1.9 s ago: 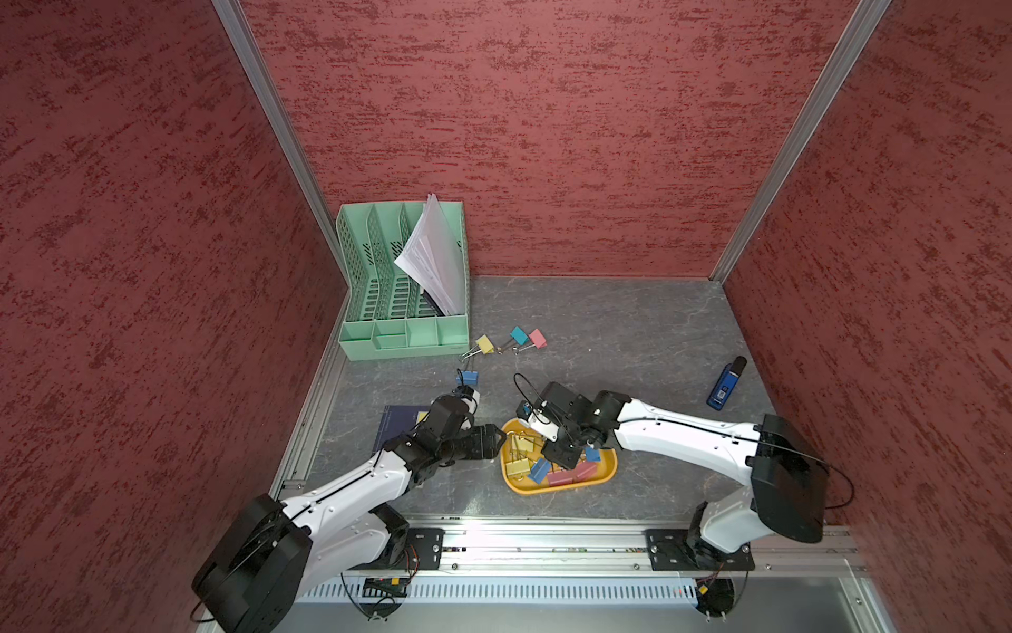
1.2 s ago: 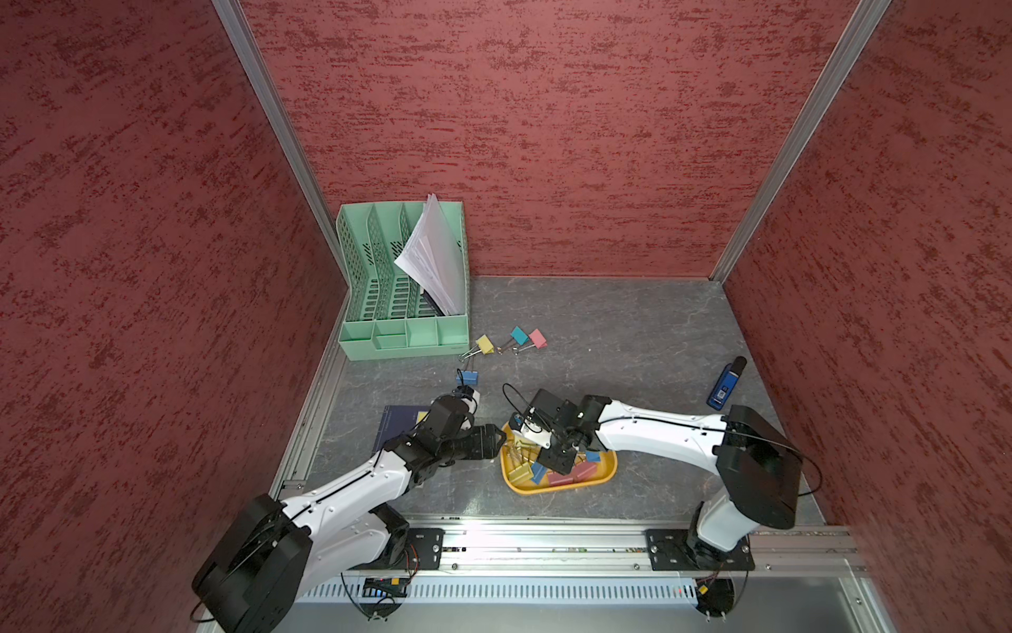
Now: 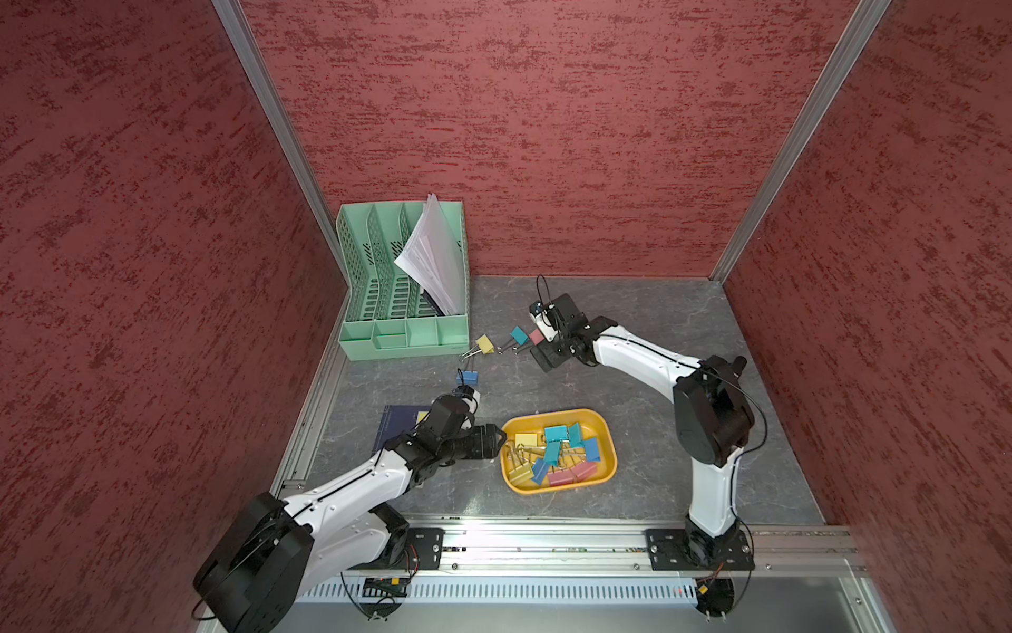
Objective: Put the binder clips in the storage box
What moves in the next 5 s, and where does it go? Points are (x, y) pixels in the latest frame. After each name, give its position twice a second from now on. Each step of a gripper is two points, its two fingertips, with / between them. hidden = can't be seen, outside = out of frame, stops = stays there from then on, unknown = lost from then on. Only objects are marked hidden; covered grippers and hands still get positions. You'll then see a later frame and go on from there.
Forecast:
pink binder clip: (536, 340) (536, 340) (536, 340) (540, 342) (545, 350) (551, 360) (557, 370) (558, 366) (547, 356) stops
robot's right gripper: (540, 355)/(567, 335) (545, 321)/(550, 319) (533, 323)/(539, 320) (534, 332)/(539, 329) (553, 358)/(558, 355) (547, 354)/(552, 351) (559, 383)/(563, 382) (574, 376)/(578, 375) (563, 354)/(570, 352) (551, 356)/(573, 353) (529, 349)/(554, 344)

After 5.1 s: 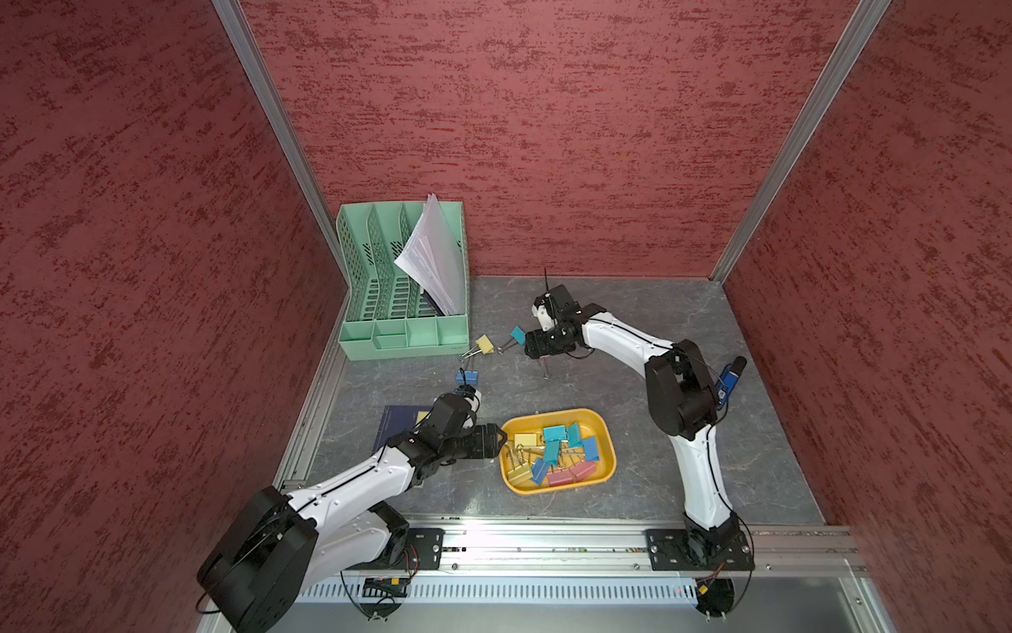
pink binder clip: (541, 354) (541, 356) (541, 357) (542, 357) (544, 365) (532, 412) (514, 430) (515, 433) (515, 439) (513, 447) (512, 449)
robot's right gripper: (528, 350)/(552, 346) (529, 356)/(553, 349) (530, 358)/(549, 352) (531, 357)/(547, 352) (536, 353)/(553, 345) (532, 425)/(545, 411) (514, 441)/(524, 424) (514, 441)/(524, 425) (520, 445)/(531, 429) (520, 453)/(534, 430) (525, 405)/(547, 382)

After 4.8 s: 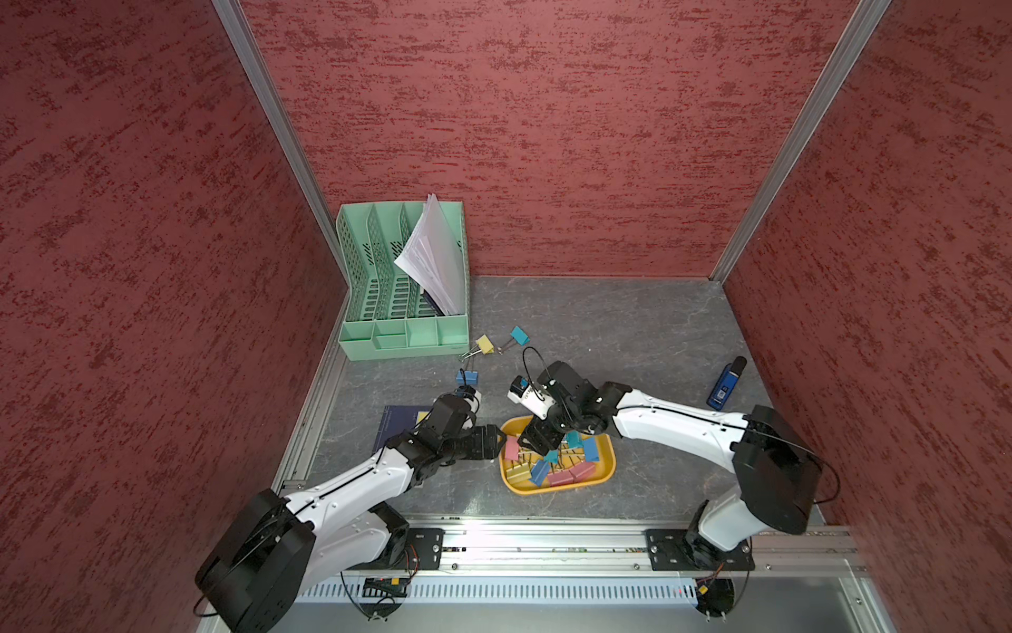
teal binder clip: (517, 337) (517, 337) (517, 337) hidden hidden (519, 347) hidden (523, 348) (524, 348) (530, 354) (544, 375)
robot's right gripper: (520, 442)/(536, 417) (527, 350)/(556, 335) (509, 329)/(515, 327) (501, 339)/(505, 338) (498, 339)/(502, 338) (513, 354)/(516, 353) (509, 350)/(530, 341) (507, 348)/(530, 331) (508, 348)/(530, 331) (519, 349)/(533, 340) (519, 388)/(535, 377)

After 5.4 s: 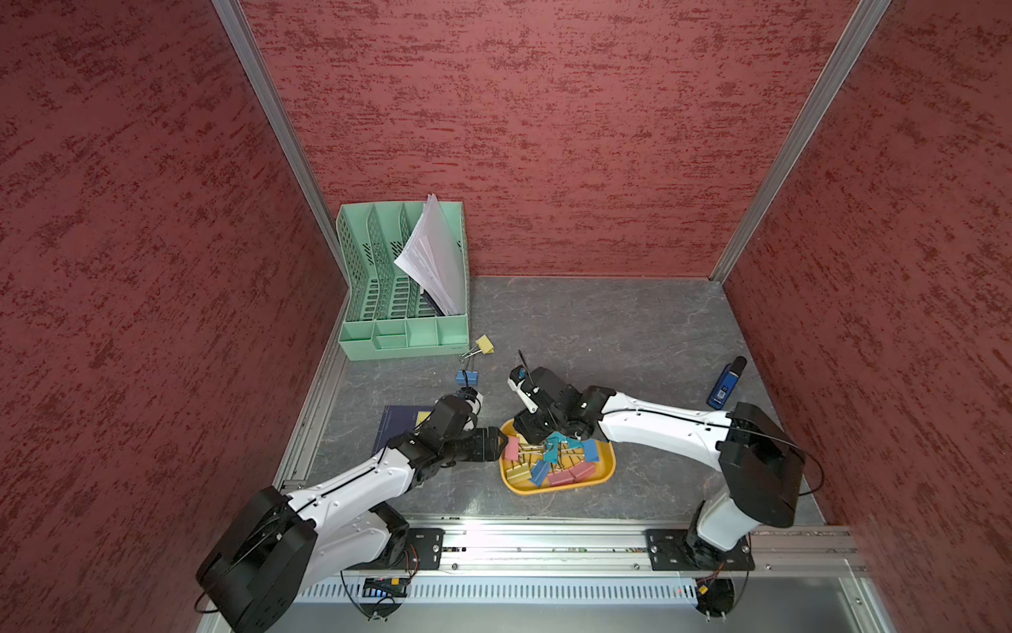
robot's left gripper: (479, 440)/(507, 441) (479, 440)/(507, 441) (486, 422)/(516, 424) (471, 371)/(503, 366) (462, 347)/(486, 343) (485, 345)/(485, 345) (479, 356)/(480, 356) (466, 368)/(467, 368) (449, 363)/(450, 363) (451, 366)/(452, 366) (495, 360)/(496, 360)
robot's right gripper: (515, 428)/(532, 416) (516, 451)/(543, 432) (565, 400)/(599, 392) (585, 426)/(613, 420) (588, 427)/(611, 423) (585, 427)/(607, 422) stops

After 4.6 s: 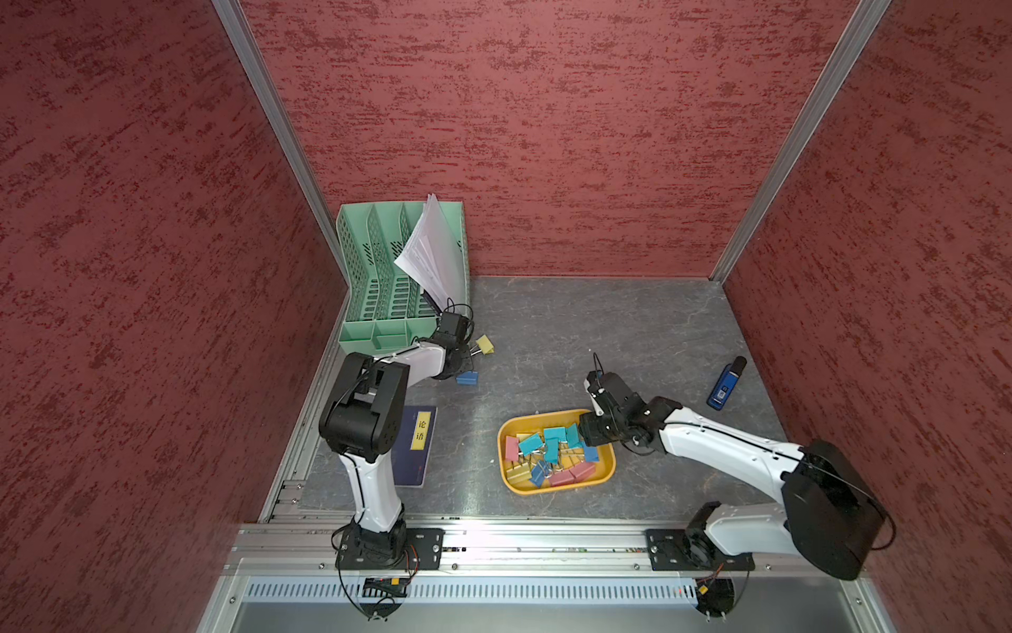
robot's left gripper: (455, 364)/(456, 364) (504, 363)/(505, 363) (473, 334)/(500, 331) (481, 326)/(506, 326) (481, 326)/(509, 328) (481, 334)/(508, 341) (481, 341)/(506, 353) (480, 339)/(504, 352) (480, 340)/(497, 349) (484, 333)/(499, 340) (473, 334)/(498, 344)

